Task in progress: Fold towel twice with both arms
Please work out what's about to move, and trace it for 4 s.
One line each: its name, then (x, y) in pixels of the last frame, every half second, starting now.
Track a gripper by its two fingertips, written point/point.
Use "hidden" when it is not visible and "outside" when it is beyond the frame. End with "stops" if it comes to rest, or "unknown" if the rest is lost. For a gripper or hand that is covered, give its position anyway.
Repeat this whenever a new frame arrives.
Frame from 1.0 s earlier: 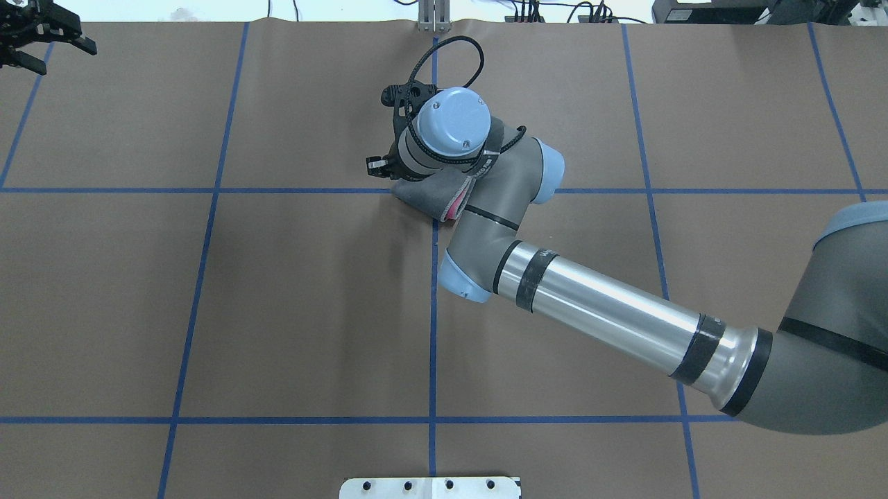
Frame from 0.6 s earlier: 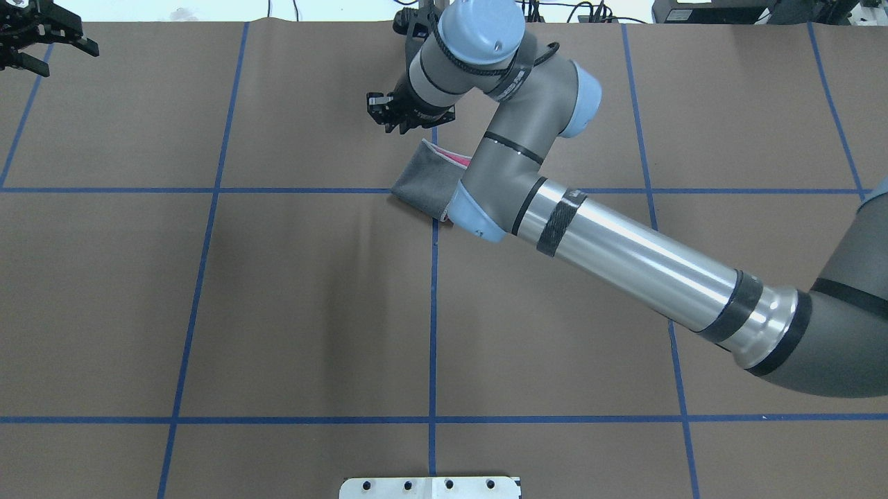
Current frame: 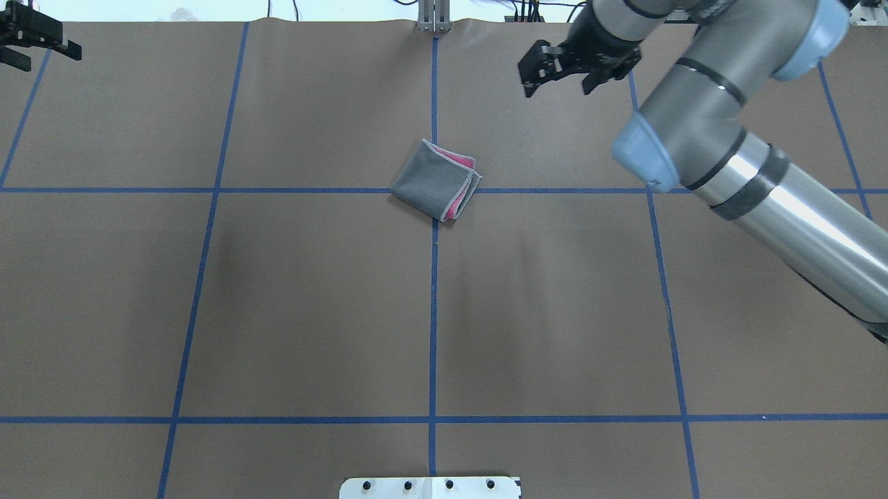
robot's left gripper: (30, 65)/(77, 55) outside outside outside outside stops
robot's right gripper: (528, 93)/(579, 90) (740, 104)/(795, 86) (847, 155)/outside outside outside outside stops

